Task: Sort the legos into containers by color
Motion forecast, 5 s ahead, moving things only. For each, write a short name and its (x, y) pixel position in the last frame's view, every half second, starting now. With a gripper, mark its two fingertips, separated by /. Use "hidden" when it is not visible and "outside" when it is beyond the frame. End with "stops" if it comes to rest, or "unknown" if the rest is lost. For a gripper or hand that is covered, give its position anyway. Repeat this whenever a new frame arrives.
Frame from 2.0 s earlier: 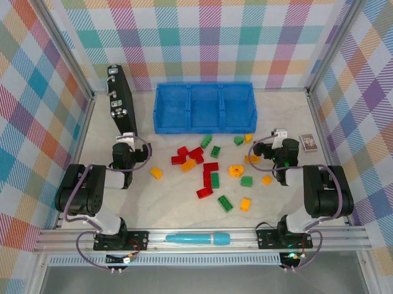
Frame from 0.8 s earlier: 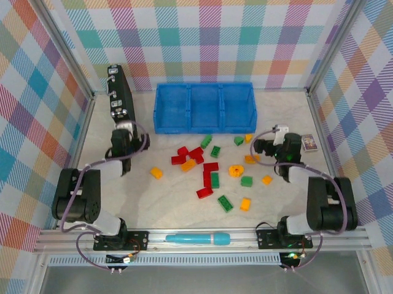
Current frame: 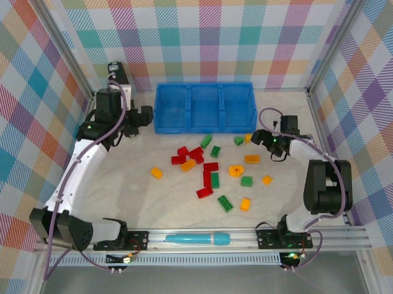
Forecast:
small yellow lego: (248, 138) (248, 138) (248, 139) (251, 139) (254, 140) (250, 114) (237, 113) (231, 122) stops
robot's left gripper: (124, 110)/(148, 110) (117, 110)/(143, 113) (116, 113)/(142, 117) (117, 113)/(143, 118) (108, 98)/(137, 105) (118, 97)/(145, 109) (115, 97)/(142, 111) (124, 96)/(149, 108) (127, 99)/(151, 111) stops
robot's right gripper: (254, 139)/(268, 147) (246, 132)/(259, 139) (243, 134)/(255, 138) (247, 136)/(255, 138) (252, 137)/(259, 138) (249, 108)/(256, 108) (235, 107)/(242, 107) (229, 109)/(247, 108) (242, 137)/(263, 137) (241, 158)/(261, 160) (245, 161)/(261, 161)

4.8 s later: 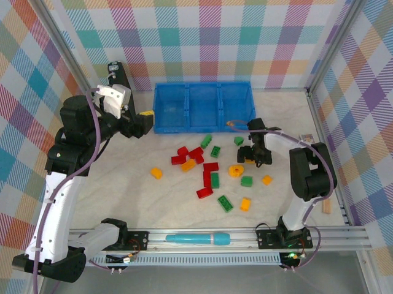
long yellow lego: (252, 159) (254, 159) hidden hidden (243, 117) hidden hidden hidden hidden (245, 122) (245, 122)
robot's right gripper: (242, 161)/(261, 162) (247, 159)/(260, 159) (245, 120)/(258, 120) (234, 104)/(246, 104) (230, 109)/(244, 109) (233, 116)/(249, 116) (234, 135)/(250, 136) (232, 138)/(247, 140) (235, 140)/(245, 141) (234, 123)/(243, 124) (212, 93)/(220, 91)

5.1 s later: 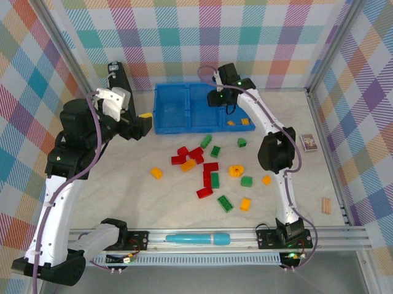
small green lego: (242, 143) (242, 143) (242, 143) (242, 143) hidden hidden hidden hidden (205, 116) stops
robot's right gripper: (212, 102)/(222, 100) (232, 130)/(246, 127) (238, 135)/(251, 134) (236, 140)/(247, 139) (239, 143)/(246, 142) (230, 111)/(237, 110) (204, 97)/(210, 95) (200, 111)/(207, 108) (201, 108)/(212, 104) (220, 150)/(241, 145) (226, 168)/(246, 166)

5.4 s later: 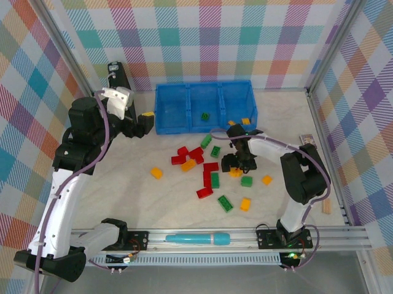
round yellow lego: (236, 171) (238, 171) (245, 132) (242, 112) (239, 106) (237, 111) (236, 115) stops
robot's left gripper: (128, 102)/(152, 113) (127, 101)/(151, 113) (124, 102)/(149, 113) (122, 101)/(147, 113) (121, 101)/(146, 113) (118, 101)/(144, 113) (117, 101)/(144, 113) (119, 101)/(145, 114) (120, 103)/(146, 116) (120, 103)/(146, 116) (123, 103)/(148, 116)
robot's right gripper: (227, 171)/(245, 169) (230, 171)/(242, 169) (237, 133)/(249, 131) (236, 104)/(247, 103) (232, 105)/(244, 104) (229, 110)/(242, 109) (234, 110)/(249, 109) (253, 157)/(269, 162) (262, 170)/(276, 180) (261, 175)/(272, 183) (264, 177)/(270, 181)

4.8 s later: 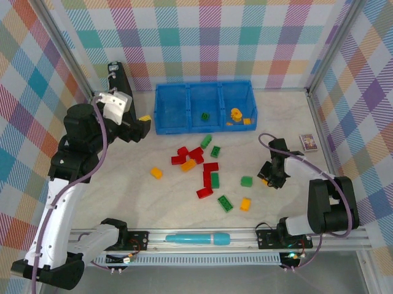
square yellow lego: (266, 181) (268, 166) hidden (236, 110) (236, 111) hidden (237, 111) stops
rectangular yellow lego: (246, 204) (246, 204) (246, 204) (246, 204) (246, 204) (246, 204) (246, 204) (246, 204) (246, 204) (248, 194) (248, 147)
robot's right gripper: (262, 178)/(270, 183) (264, 152)/(270, 156) (252, 110)/(259, 112) (235, 105)/(241, 105) (233, 108)/(241, 108) (243, 121)/(254, 122) (247, 189)/(259, 192) (244, 202)/(256, 206) (240, 200)/(252, 205) (243, 203)/(251, 205) (248, 140)/(256, 142)

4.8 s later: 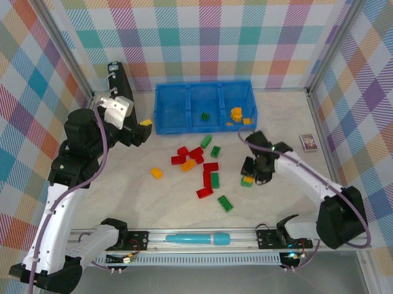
rectangular yellow lego: (249, 176) (245, 116) (234, 106) (231, 103) (229, 101) (228, 100) (227, 99) (227, 99) hidden hidden hidden
robot's left gripper: (124, 106)/(149, 120) (122, 107)/(147, 121) (123, 106)/(148, 120) (124, 107)/(149, 120) (127, 107)/(151, 121) (131, 108)/(154, 122) stops
robot's right gripper: (246, 174)/(253, 177) (239, 108)/(246, 108) (233, 103)/(241, 104) (237, 108)/(248, 109) (244, 160)/(257, 161) (241, 178)/(256, 181) (243, 180)/(253, 182) (230, 130)/(239, 130) (210, 103)/(219, 102) (201, 107)/(211, 105) (203, 118)/(214, 116)

